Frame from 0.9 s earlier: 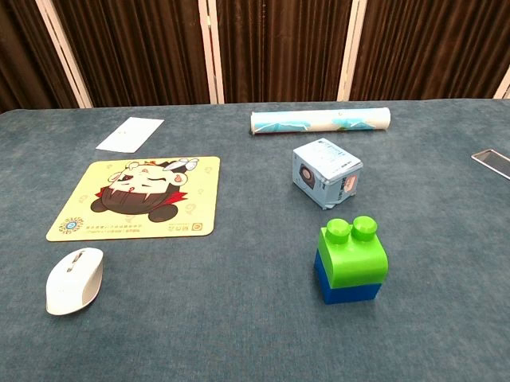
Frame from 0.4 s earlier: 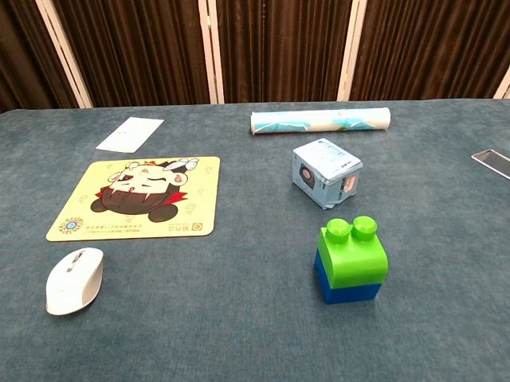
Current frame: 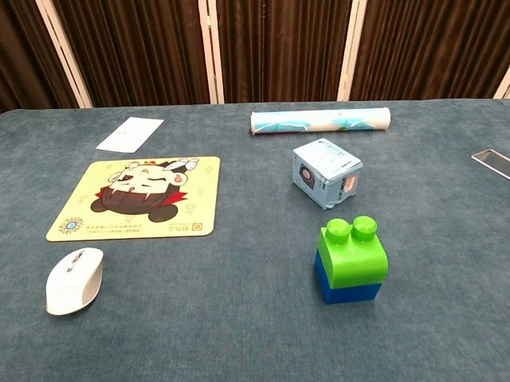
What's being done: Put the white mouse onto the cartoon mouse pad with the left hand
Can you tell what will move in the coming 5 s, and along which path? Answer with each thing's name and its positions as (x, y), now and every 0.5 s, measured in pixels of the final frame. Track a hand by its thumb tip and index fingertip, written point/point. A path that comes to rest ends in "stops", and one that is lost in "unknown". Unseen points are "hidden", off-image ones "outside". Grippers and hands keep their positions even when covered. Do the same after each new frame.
white computer mouse: (75, 281) (75, 281) (75, 281) (75, 281) (75, 281) (71, 283) (74, 258) (86, 219) (116, 184) (144, 187) (154, 192)
left robot hand: outside outside (0, 225)/(56, 194) (0, 269)/(84, 241) (22, 284)/(112, 256) (30, 292)/(101, 267) (42, 264)/(104, 245) (61, 223)/(113, 209) (96, 187)/(138, 177) (123, 188)/(165, 179) (125, 185)/(183, 170)

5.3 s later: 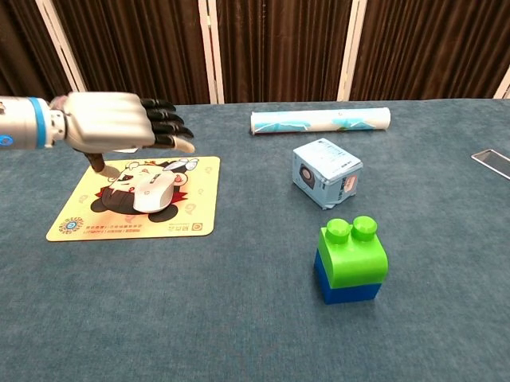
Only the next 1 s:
left robot hand: (119, 174)/(193, 150) (24, 178)/(118, 94) outside

